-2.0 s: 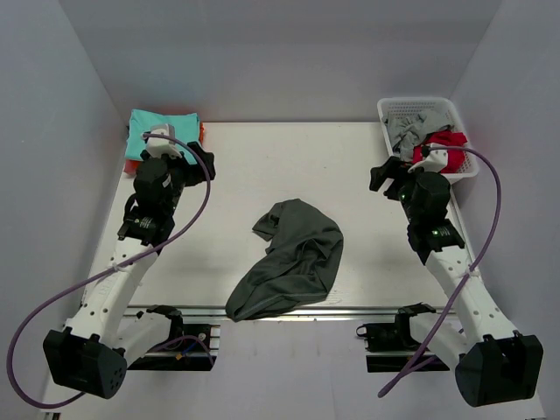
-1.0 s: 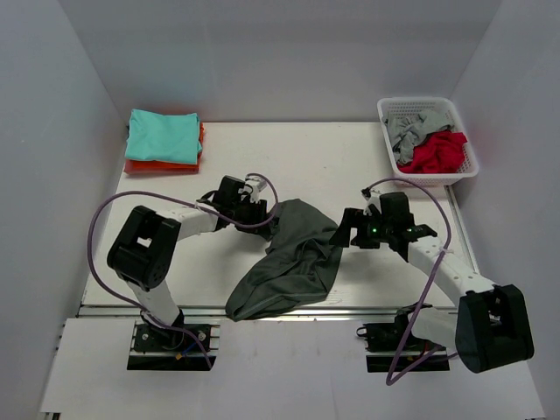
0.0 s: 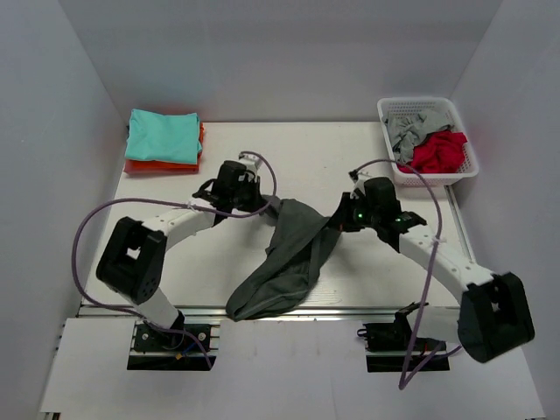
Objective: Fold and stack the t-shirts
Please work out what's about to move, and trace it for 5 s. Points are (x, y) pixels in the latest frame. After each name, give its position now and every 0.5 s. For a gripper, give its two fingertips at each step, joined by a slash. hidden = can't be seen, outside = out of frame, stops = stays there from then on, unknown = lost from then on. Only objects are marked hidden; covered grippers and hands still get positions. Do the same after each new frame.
dark grey t-shirt: (290, 256) (296, 178) (290, 154) (293, 181) (293, 212) (293, 223) (296, 209) (294, 200) stops
robot's left gripper: (263, 203)/(263, 203) (207, 114)/(207, 114) (150, 97)/(150, 97) (112, 103)/(112, 103) (140, 120)/(140, 120) (207, 149)/(207, 149) (218, 145)/(218, 145) (213, 127)/(237, 124) (210, 122)/(236, 120) (213, 197)/(239, 194) (217, 274)/(238, 271)
robot's right gripper: (328, 222)/(328, 222) (383, 146)/(383, 146) (428, 102)/(428, 102) (483, 117)/(483, 117) (463, 140)/(463, 140) (403, 159)/(403, 159) (391, 155)/(391, 155) (361, 122)/(386, 121) (355, 124)/(382, 123) (362, 191)/(389, 198) (373, 224)/(397, 235)

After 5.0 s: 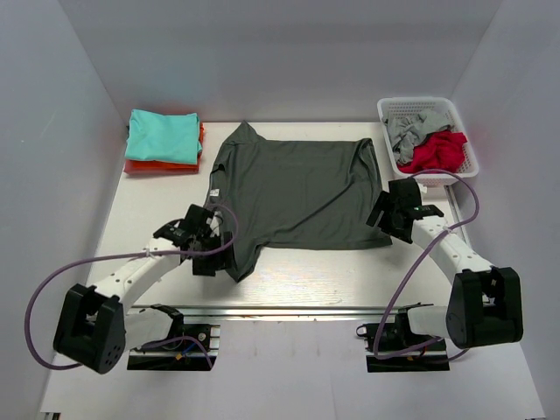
dark grey t-shirt: (293, 197) (293, 197) (294, 199) (295, 206) (295, 204) (295, 192) (295, 187) (294, 186) (294, 186) (294, 186) (292, 195)
robot's left gripper: (217, 274)/(238, 271) (226, 282)/(242, 280) (234, 275)/(234, 275) (225, 289)/(225, 289) (239, 229)/(239, 229) (228, 190)/(228, 190) (233, 168)/(233, 168) (223, 148)/(245, 156) (214, 163)/(240, 168) (213, 208)/(238, 208) (207, 211)/(232, 206)
robot's right gripper: (373, 224)/(397, 235) (378, 233)/(396, 244) (384, 244)/(384, 244) (386, 255)/(386, 255) (383, 228)/(383, 228) (384, 202)/(384, 202) (384, 189)/(384, 189) (379, 187)/(385, 190) (366, 185)/(383, 191) (358, 203)/(375, 208) (359, 211)/(375, 217)

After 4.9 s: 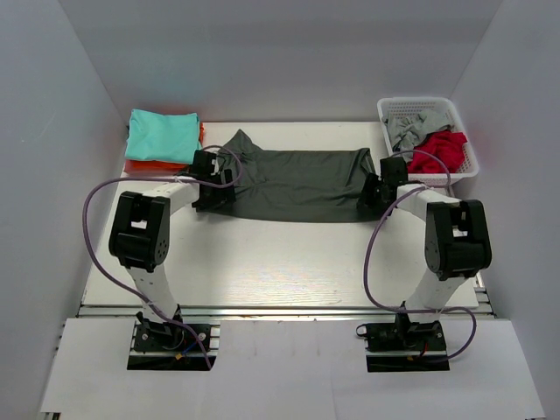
dark grey t-shirt: (294, 185) (286, 231) (286, 232) (286, 232) (286, 232) (286, 231) (287, 226) (287, 220) (288, 231) stops
robot's left gripper: (208, 206)/(232, 202) (196, 257)/(223, 250) (206, 180)/(231, 175) (225, 171)/(232, 170) (226, 177)/(229, 177) (227, 178)/(227, 178) (227, 162)/(227, 162) (218, 164)/(218, 164) (210, 208)/(210, 208) (198, 250)/(223, 242) (210, 225)/(234, 217)
robot's right gripper: (359, 207)/(374, 212) (360, 247)/(377, 252) (358, 192)/(376, 198) (356, 179)/(374, 184) (356, 178)/(373, 183) (363, 188)/(368, 189) (368, 184)/(368, 184) (371, 176)/(371, 176) (378, 195)/(378, 195) (374, 235)/(389, 240) (351, 208)/(372, 213)

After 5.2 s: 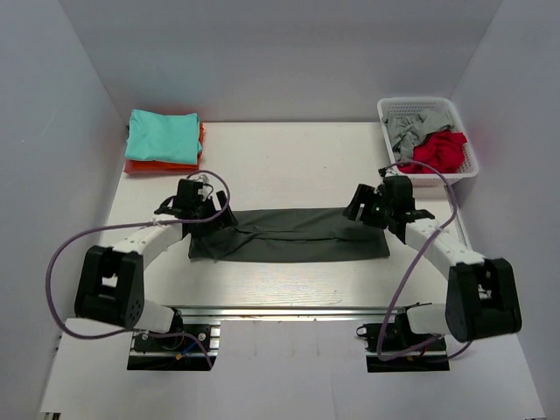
dark grey t-shirt: (290, 234) (291, 227) (287, 215) (277, 211) (277, 208) (277, 208) (277, 208) (277, 208) (277, 208) (277, 205) (276, 197)
robot's left gripper: (213, 231)/(237, 222) (222, 209)/(244, 200) (261, 144)/(277, 139) (271, 139)/(285, 134) (265, 136)/(281, 130) (253, 80)/(274, 76) (241, 238)/(264, 235) (252, 281)/(272, 282) (267, 289)/(276, 290) (266, 289)/(266, 289) (265, 255)/(265, 255)
robot's right gripper: (344, 213)/(363, 218) (344, 226)/(364, 233) (300, 281)/(315, 273) (265, 312)/(271, 296) (259, 297)/(269, 277) (274, 260)/(294, 247) (301, 269)/(321, 260) (300, 280)/(317, 272) (306, 276)/(313, 274) (311, 273)/(311, 273) (303, 244)/(303, 244)

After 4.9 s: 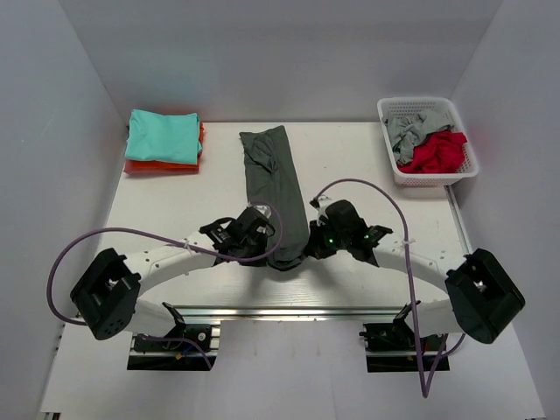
dark grey t-shirt: (277, 199) (275, 187) (273, 179) (272, 175) (272, 175) (272, 175) (272, 175) (273, 181) (283, 209) (284, 217) (284, 208)
robot's left gripper: (266, 263)/(266, 263) (259, 225)/(259, 225) (252, 187)/(252, 187) (249, 179)/(249, 179) (224, 156)/(249, 149) (237, 221)/(261, 218) (254, 222)/(260, 222) (256, 226)/(256, 226) (262, 243)/(262, 243) (259, 215)/(259, 215) (257, 190)/(257, 190)
robot's right gripper: (306, 251)/(306, 251) (298, 215)/(298, 215) (294, 181)/(294, 181) (290, 172)/(291, 172) (283, 157)/(304, 154) (294, 210)/(314, 209) (296, 214)/(303, 214) (303, 220)/(303, 220) (316, 234)/(316, 234) (313, 212)/(313, 212) (312, 189)/(312, 189)

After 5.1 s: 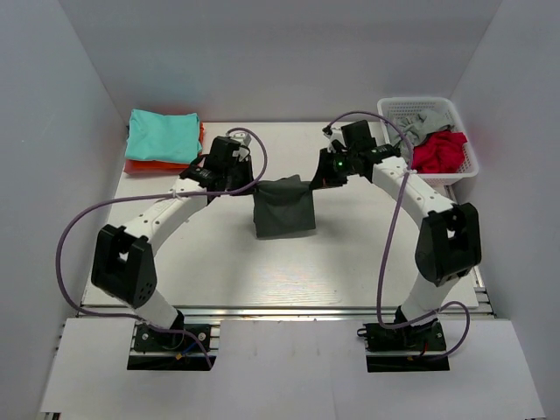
dark grey t-shirt: (283, 207) (278, 201) (272, 192) (272, 192) (272, 192) (271, 191) (264, 185) (260, 183) (260, 183) (262, 183) (267, 180)
robot's left gripper: (256, 189)/(256, 189) (251, 180)/(251, 180) (219, 163)/(241, 155) (238, 176)/(255, 172) (249, 179)/(249, 179) (243, 166)/(243, 166) (234, 172)/(234, 172) (216, 173)/(239, 166) (225, 187)/(245, 181) (241, 184)/(249, 183) (248, 177)/(248, 177)
robot's right gripper: (311, 187)/(311, 187) (302, 176)/(302, 176) (283, 154)/(300, 152) (285, 166)/(301, 163) (288, 170)/(288, 170) (285, 161)/(285, 161) (274, 166)/(283, 164) (273, 157)/(291, 152) (289, 175)/(308, 170) (304, 187)/(326, 182) (318, 190)/(341, 185)

